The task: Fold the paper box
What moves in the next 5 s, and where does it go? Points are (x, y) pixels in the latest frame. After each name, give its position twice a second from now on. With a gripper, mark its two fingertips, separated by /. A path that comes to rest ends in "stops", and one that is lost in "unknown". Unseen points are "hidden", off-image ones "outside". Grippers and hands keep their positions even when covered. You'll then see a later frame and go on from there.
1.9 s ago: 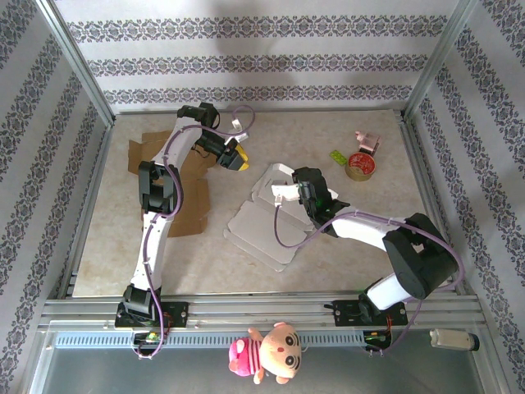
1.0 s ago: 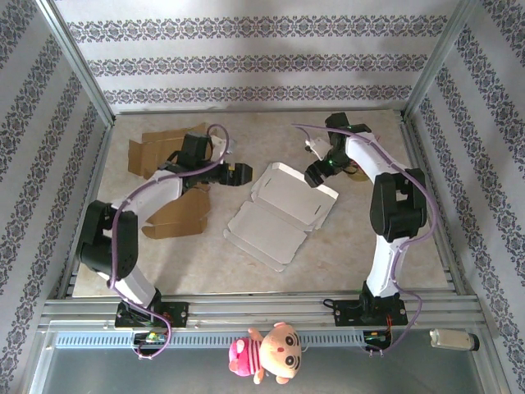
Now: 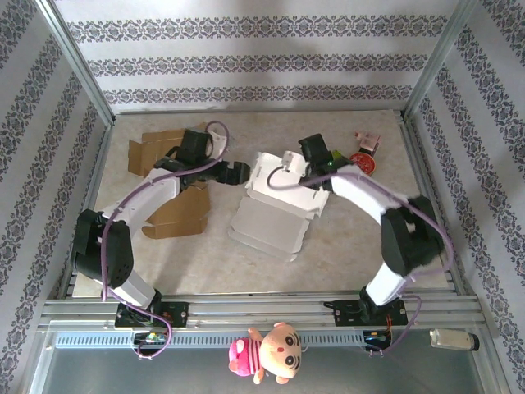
white and blue paper box: (279, 205) (281, 184) (281, 177) (281, 178) (282, 177) (284, 177) (288, 178) (288, 180) (286, 184) (284, 183) (283, 178)
robot's left gripper: (227, 168)/(248, 173) (226, 160)/(241, 166) (219, 159)/(230, 171) (228, 150)/(234, 159) (241, 153)/(244, 160) (249, 161)/(253, 169) (250, 164)/(253, 168) (257, 160)/(261, 165) (259, 162)/(264, 170) (244, 154)/(252, 166) (226, 143)/(233, 151)
robot's right gripper: (310, 171)/(310, 170) (298, 146)/(298, 145) stops

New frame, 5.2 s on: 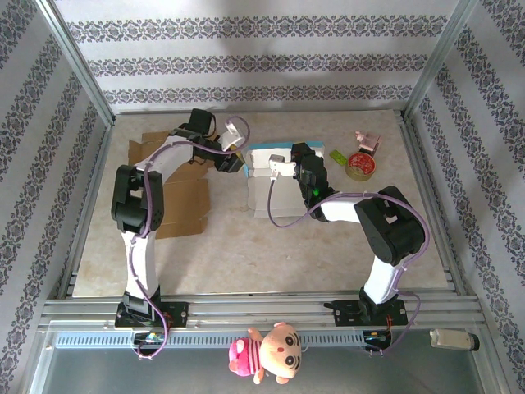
white and blue paper box: (283, 179) (284, 179) (288, 179) (289, 180) (288, 180) (289, 181) (290, 184) (294, 184) (299, 181) stops
robot's left gripper: (238, 156)/(243, 165) (244, 155)/(247, 163) (251, 159)/(254, 165) (256, 153)/(258, 155) (260, 152)/(262, 153) (262, 152)/(262, 152) (262, 154)/(263, 155) stops
robot's right gripper: (298, 144)/(298, 144) (298, 144)/(298, 144) (297, 144)/(297, 144) (300, 144)/(300, 143) (301, 144)/(301, 143) (290, 156)/(293, 140) (284, 159)/(309, 154) (265, 172)/(283, 182) (264, 167)/(276, 172) (262, 167)/(270, 171) (261, 165)/(268, 169)

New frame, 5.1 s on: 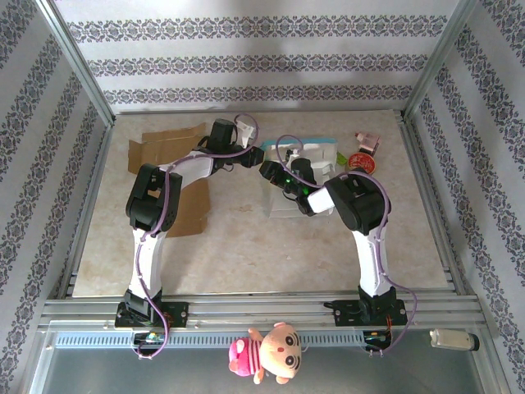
white and blue paper box: (299, 178) (298, 180) (301, 185) (302, 191) (303, 193) (304, 194) (304, 195) (304, 196) (286, 184) (285, 191) (286, 195)
robot's left gripper: (263, 155)/(265, 156) (264, 155)/(269, 156) (264, 155)/(266, 156) (274, 162)/(275, 162) (274, 162)/(274, 162) (274, 162)/(274, 163) (275, 163)/(278, 165) (273, 175)/(276, 177) (271, 170)/(274, 171) (272, 174)/(272, 174) (270, 176)/(271, 176)
robot's right gripper: (261, 165)/(267, 169) (259, 167)/(264, 170) (259, 168)/(265, 170) (275, 167)/(293, 168) (302, 149)/(328, 133) (313, 160)/(319, 149) (315, 159)/(317, 154) (315, 159)/(317, 154) (308, 160)/(310, 156) (304, 169)/(308, 163) (313, 170)/(334, 156)

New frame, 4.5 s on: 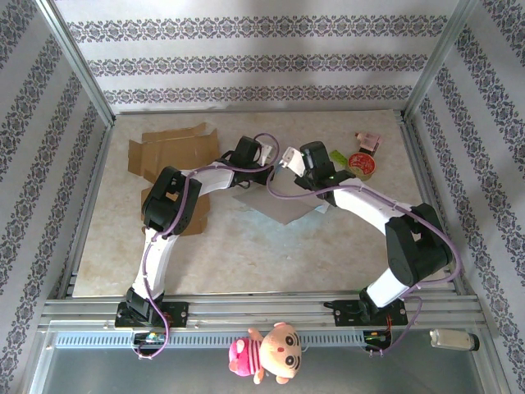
white and blue paper box: (285, 191) (286, 195) (288, 196) (290, 192) (291, 189) (291, 187) (290, 185) (289, 183) (276, 177) (263, 170) (260, 170)
robot's left gripper: (272, 174)/(272, 174) (270, 176)/(271, 176) (275, 167)/(278, 169) (280, 169)/(282, 171) (276, 169)/(281, 174) (249, 142)/(265, 148) (238, 153)/(259, 158) (221, 144)/(245, 146) (206, 138)/(231, 137) (210, 143)/(230, 135) (227, 146)/(236, 139)
robot's right gripper: (304, 169)/(308, 163) (313, 171)/(333, 157) (313, 183)/(318, 179) (313, 184)/(317, 181) (314, 164)/(318, 161) (313, 168)/(327, 151) (317, 179)/(321, 174) (313, 145)/(313, 144) (290, 113)/(290, 112) (278, 141)/(278, 141) (278, 142)/(278, 142)

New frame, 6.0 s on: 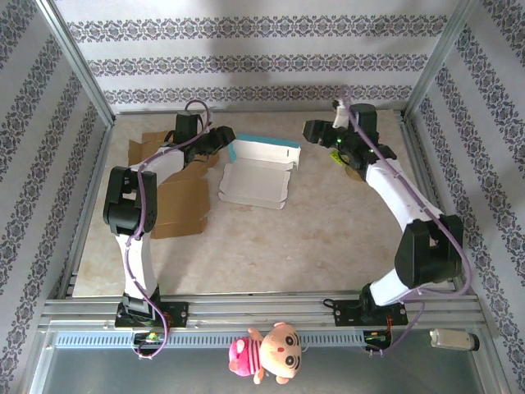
white and blue paper box: (259, 171) (261, 172) (261, 171) (261, 171) (261, 171) (270, 172) (272, 171) (268, 188) stops
robot's left gripper: (228, 142)/(235, 136) (230, 141)/(238, 137) (231, 142)/(239, 137) (226, 141)/(240, 133) (228, 135)/(240, 129) (230, 154)/(240, 149) (232, 148)/(243, 141) (224, 148)/(243, 150) (228, 171)/(246, 178) (234, 161)/(244, 165) (241, 160)/(242, 161)
robot's right gripper: (304, 127)/(321, 129) (294, 148)/(302, 154) (293, 136)/(303, 143) (291, 142)/(301, 148) (289, 144)/(298, 149) (291, 139)/(302, 145) (287, 136)/(300, 138) (284, 207)/(295, 206) (280, 202)/(291, 201) (280, 202)/(290, 201) (288, 169)/(303, 174)

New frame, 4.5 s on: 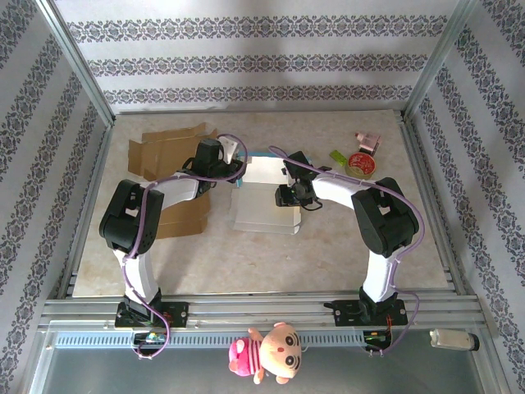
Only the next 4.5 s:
robot's left gripper: (235, 161)/(244, 165) (241, 160)/(242, 161) (245, 156)/(246, 157) stops
robot's right gripper: (280, 202)/(290, 201) (288, 168)/(303, 173) (290, 156)/(305, 166) (291, 158)/(307, 169) (296, 155)/(313, 169) (294, 152)/(309, 164) (298, 154)/(303, 159) (301, 170)/(317, 180) (290, 182)/(306, 188) (298, 174)/(312, 181)

